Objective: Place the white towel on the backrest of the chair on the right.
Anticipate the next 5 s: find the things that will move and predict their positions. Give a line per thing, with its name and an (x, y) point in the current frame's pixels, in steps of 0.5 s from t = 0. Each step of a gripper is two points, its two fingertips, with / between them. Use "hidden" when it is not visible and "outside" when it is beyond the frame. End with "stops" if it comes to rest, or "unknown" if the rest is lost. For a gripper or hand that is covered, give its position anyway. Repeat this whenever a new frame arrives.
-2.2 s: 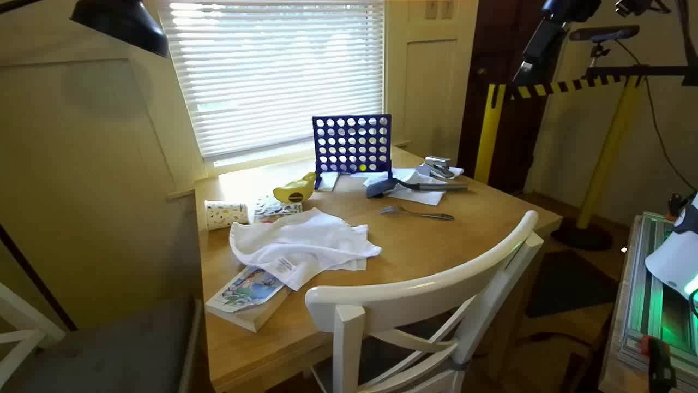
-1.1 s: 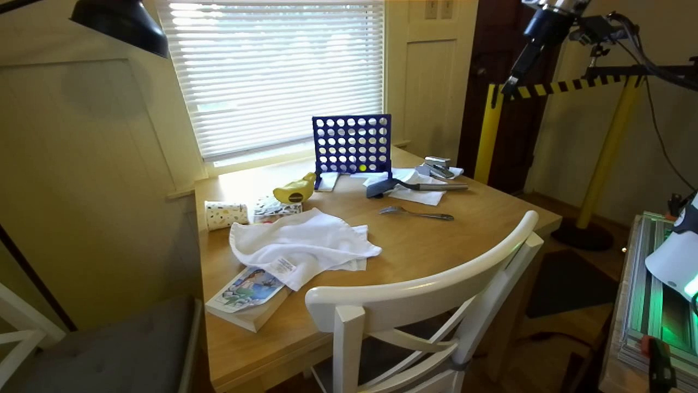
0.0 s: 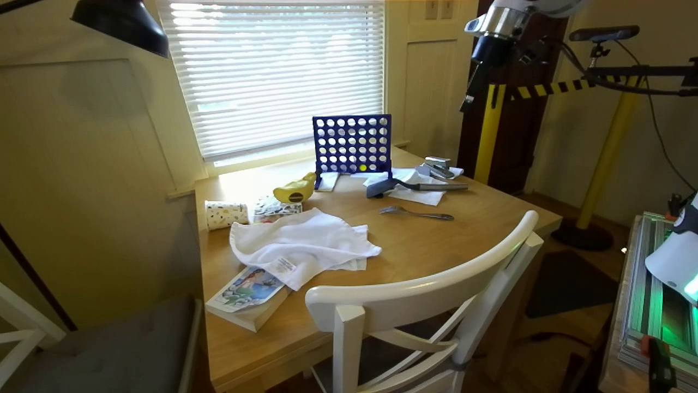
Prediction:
gripper: (465, 111)/(464, 113) (441, 119)/(434, 120) (383, 147)/(383, 145) (375, 153)/(375, 150) (359, 175)/(355, 173) (348, 206)/(333, 203) (348, 209)/(329, 205) (353, 211)/(336, 210) (350, 214)/(332, 213) (342, 219)/(331, 218) (337, 221)/(332, 220)

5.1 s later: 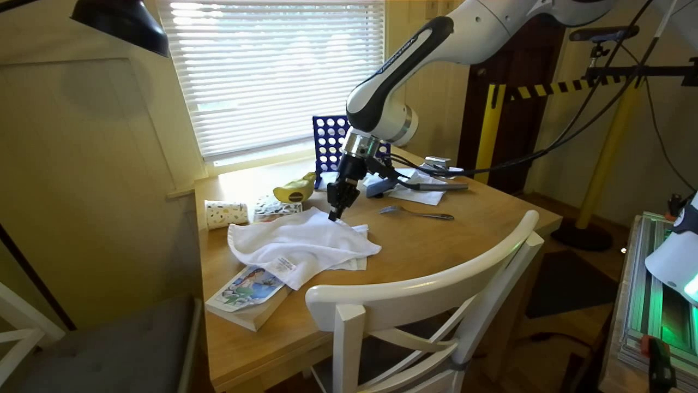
white towel: (301, 245) (300, 245) (305, 235) (333, 216) (357, 221) (380, 233) (397, 244) (379, 246) (397, 261) (396, 280) (381, 300)
gripper: (336, 221)/(333, 221) (331, 219)/(331, 219) (315, 191)/(315, 191) (324, 155)/(324, 155) (357, 150)/(357, 150) (404, 167)/(404, 167) (404, 167)/(403, 167) (379, 177)/(379, 177) (404, 191)/(405, 192) (428, 205)/(429, 205) (412, 226)/(413, 227)

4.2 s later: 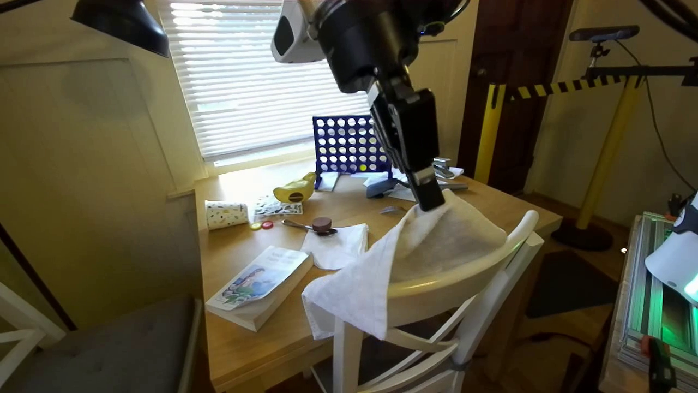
white towel: (406, 267) (390, 288) (374, 308) (362, 329) (387, 344) (403, 338) (496, 338) (640, 335) (622, 317) (620, 293) (605, 253)
gripper: (427, 203)/(428, 203) (427, 204)/(428, 205) (391, 259)/(391, 260) (399, 366)/(400, 367) outside (459, 343)/(460, 344) (609, 254)/(612, 256) (648, 237)/(651, 239) outside outside (627, 131)/(628, 132)

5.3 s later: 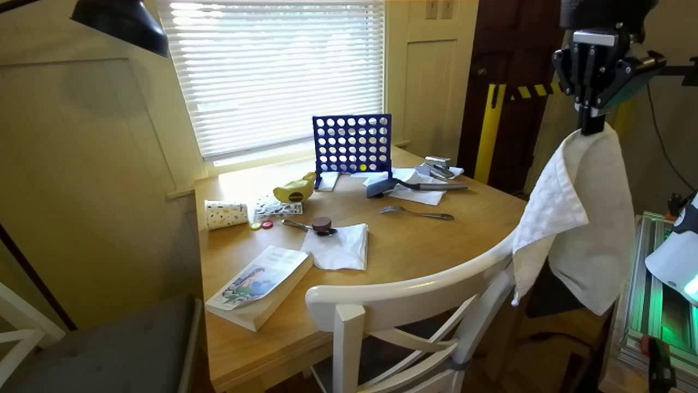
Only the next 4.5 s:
white towel: (578, 218) (561, 227) (513, 241) (463, 256) (466, 249) (474, 243) (472, 245) (470, 247) (461, 258) (454, 273)
gripper: (584, 129)/(586, 130) (544, 128)/(546, 128) (447, 128)/(448, 128) (415, 153)/(416, 154) (437, 157)/(438, 158) (437, 148)/(438, 149) (412, 168)/(412, 169) (406, 178)/(407, 179) (383, 201)/(384, 202) (364, 233)/(365, 234)

